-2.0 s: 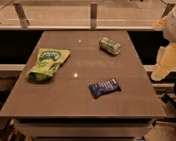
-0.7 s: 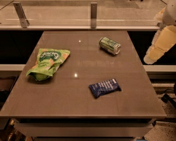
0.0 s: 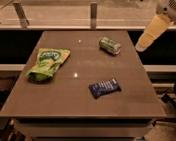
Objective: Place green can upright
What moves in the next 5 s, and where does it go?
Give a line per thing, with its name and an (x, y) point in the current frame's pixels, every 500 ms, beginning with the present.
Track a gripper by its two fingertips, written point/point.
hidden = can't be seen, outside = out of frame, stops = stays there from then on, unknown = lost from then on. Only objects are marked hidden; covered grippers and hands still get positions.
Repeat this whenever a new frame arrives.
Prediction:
robot gripper with yellow fingers: (139, 49)/(161, 13) (132, 45)/(157, 14) (126, 43)/(154, 16) (122, 42)/(152, 19) (117, 42)/(148, 22) (114, 43)/(144, 24) (110, 44)/(138, 26) (107, 45)/(134, 28) (105, 46)/(131, 30) (102, 47)/(128, 31) (101, 48)/(126, 34)

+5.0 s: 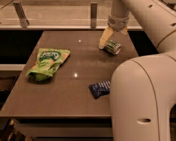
green soda can: (110, 46) (110, 46) (110, 46) (110, 46) (110, 46) (110, 45) (109, 45) (111, 43) (112, 42) (114, 39) (116, 36)
robot gripper with yellow fingers: (101, 48)/(126, 34) (99, 48)/(124, 35) (98, 49)/(121, 37) (99, 49)/(118, 38) (102, 48)/(113, 40) (102, 47)/(112, 40) (101, 47)/(112, 40) (103, 45)/(113, 38) (104, 43)/(114, 37) (107, 40)/(116, 34) (108, 36)/(116, 31)

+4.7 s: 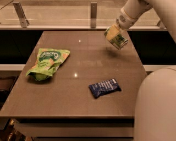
green soda can: (116, 38) (116, 34) (115, 32) (113, 29) (111, 27) (113, 28) (113, 30) (114, 31) (114, 33) (114, 34) (115, 35)
robot gripper with yellow fingers: (108, 39)/(117, 33) (108, 35)/(116, 30) (107, 32)/(115, 27) (106, 29)/(113, 25) (105, 26)/(112, 22) (107, 26)/(113, 23) (108, 27)/(115, 24) (109, 28)/(115, 25) (109, 29)/(116, 26) (109, 30)/(116, 28) (109, 32)/(117, 29)

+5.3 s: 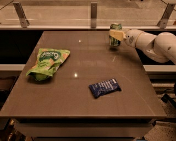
green soda can: (115, 35) (115, 36) (114, 36) (114, 36) (114, 36) (117, 37) (120, 39) (120, 36) (119, 34) (119, 31) (118, 30)
robot gripper with yellow fingers: (110, 32)/(118, 29) (110, 33)/(117, 30) (109, 34)/(117, 31) (109, 34)/(117, 31) (109, 34)/(117, 31) (112, 35)/(120, 32) (113, 38)/(122, 33) (113, 36)/(122, 31) (113, 34)/(122, 28) (112, 31)/(121, 26) (112, 30)/(121, 24)

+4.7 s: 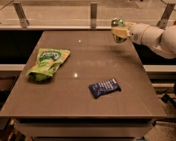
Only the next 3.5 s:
green soda can: (119, 30) (118, 30) (117, 29) (118, 31) (119, 33) (117, 34) stops
robot gripper with yellow fingers: (112, 30)/(121, 25) (112, 29)/(121, 24) (111, 29)/(120, 24) (112, 31)/(121, 26) (113, 32)/(122, 28) (112, 33)/(121, 29) stops

